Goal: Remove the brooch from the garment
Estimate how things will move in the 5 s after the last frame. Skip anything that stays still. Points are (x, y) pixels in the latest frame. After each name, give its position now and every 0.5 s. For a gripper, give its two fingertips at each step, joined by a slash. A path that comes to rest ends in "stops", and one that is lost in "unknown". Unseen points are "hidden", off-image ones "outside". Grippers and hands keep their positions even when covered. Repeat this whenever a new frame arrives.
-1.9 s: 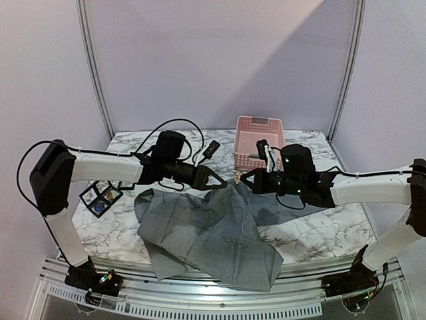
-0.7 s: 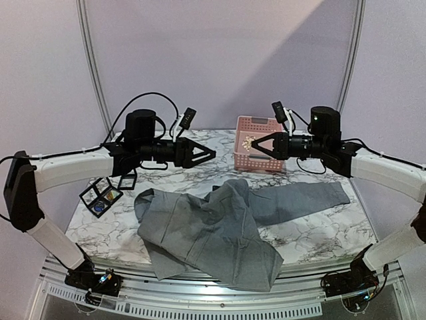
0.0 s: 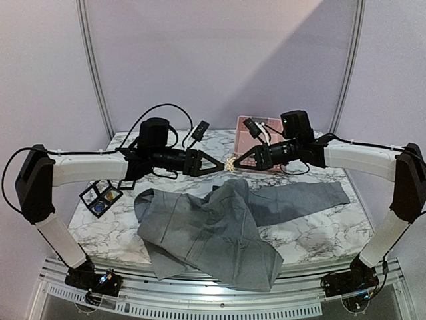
gold brooch: (230, 164) (226, 169) (226, 170) (226, 168) (226, 162) (225, 156) stops
robot's left gripper: (221, 167)/(224, 168) (223, 170)/(225, 170) (224, 172)/(225, 172) (224, 169)/(224, 169) (222, 161)/(222, 161) (221, 156)/(221, 156) stops
robot's right gripper: (234, 165)/(234, 165) (229, 170)/(229, 170) (229, 171)/(229, 171) (237, 166)/(241, 163) (227, 170)/(234, 165) (222, 177)/(230, 170) (219, 175)/(227, 169) (217, 172)/(225, 166) (217, 168)/(223, 164) (220, 164)/(223, 162) (222, 160)/(224, 159)

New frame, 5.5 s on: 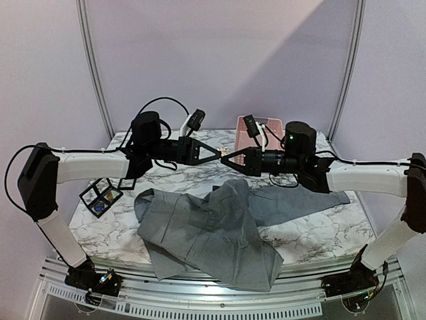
gold brooch: (224, 155) (224, 156) (223, 157) (222, 159) (222, 164) (221, 164) (222, 163) stops
robot's left gripper: (221, 156)/(221, 156) (221, 156)/(221, 156) (221, 157)/(221, 157) (220, 160)/(220, 160) (220, 165)/(220, 165) (218, 167)/(219, 167) (218, 167)/(218, 167) (220, 161)/(220, 161) stops
robot's right gripper: (222, 160)/(224, 159) (223, 160)/(224, 160) (222, 160)/(223, 160) (222, 162)/(224, 163) (223, 163)/(224, 164) (229, 159)/(230, 160) (235, 161)/(240, 162) (229, 168)/(241, 162) (225, 172)/(241, 160) (221, 173)/(237, 161) (218, 172)/(231, 162)

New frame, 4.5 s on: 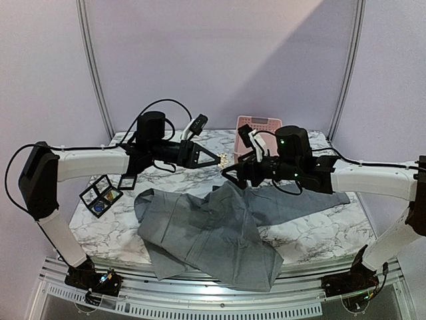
robot's right gripper: (221, 173)/(238, 161) (218, 172)/(231, 161) (219, 171)/(228, 164) (222, 165)/(229, 160) (222, 166)/(228, 162) (222, 165)/(227, 162) (223, 166)/(226, 164) (222, 168)/(225, 167) (222, 167)/(224, 166) (222, 166)/(225, 165) (226, 164)/(229, 164)

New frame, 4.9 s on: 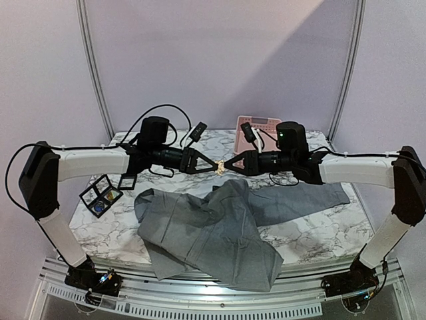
gold brooch: (220, 168) (220, 167) (221, 161) (212, 152) (204, 144) (208, 151) (210, 154) (211, 156) (213, 157) (215, 158) (218, 156)
robot's left gripper: (217, 167)/(217, 167) (216, 167)/(216, 167) (217, 161)/(217, 161) (199, 138)/(199, 138) (204, 147)/(204, 147) (205, 153)/(205, 153) (207, 157)/(207, 157) (208, 158)/(208, 158) (209, 160)/(209, 160) (213, 161)/(213, 161) (213, 156)/(213, 156)
robot's right gripper: (226, 164)/(228, 164) (229, 165)/(233, 165) (233, 163)/(240, 160) (235, 155)/(248, 146) (219, 163)/(232, 148) (212, 164)/(224, 147) (209, 166)/(220, 148) (209, 164)/(215, 151) (206, 166)/(210, 156) (211, 168)/(212, 160) (211, 170)/(212, 160)

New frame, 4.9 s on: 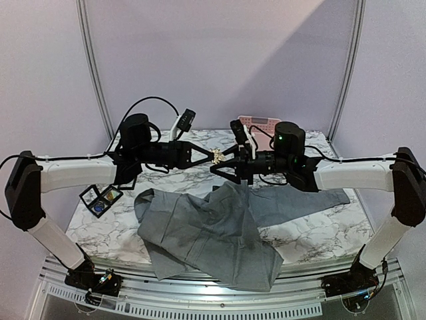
robot's right gripper: (211, 169)/(212, 160) (214, 169)/(214, 158) (218, 161)/(217, 153) (217, 162)/(216, 156) (215, 161)/(215, 158) (214, 160)/(214, 159) stops

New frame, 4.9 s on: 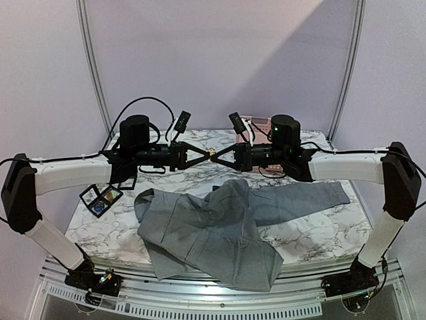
robot's left gripper: (210, 157)/(210, 157) (209, 156)/(210, 156) (209, 155)/(209, 155) (211, 156)/(211, 156) (211, 157)/(211, 157) (211, 158)/(211, 158) (206, 161)/(206, 161) (149, 146)/(149, 146) (121, 168)/(122, 168) (121, 179)/(121, 179) (123, 177)/(123, 178)
robot's right gripper: (213, 157)/(213, 157) (213, 157)/(214, 157) (214, 155)/(214, 155) (216, 157)/(216, 157) (216, 158)/(216, 157) (220, 156)/(221, 154) (229, 149)/(232, 145) (277, 126)/(289, 125) (299, 124)/(315, 124) (298, 129)/(314, 128) (298, 129)/(313, 128)

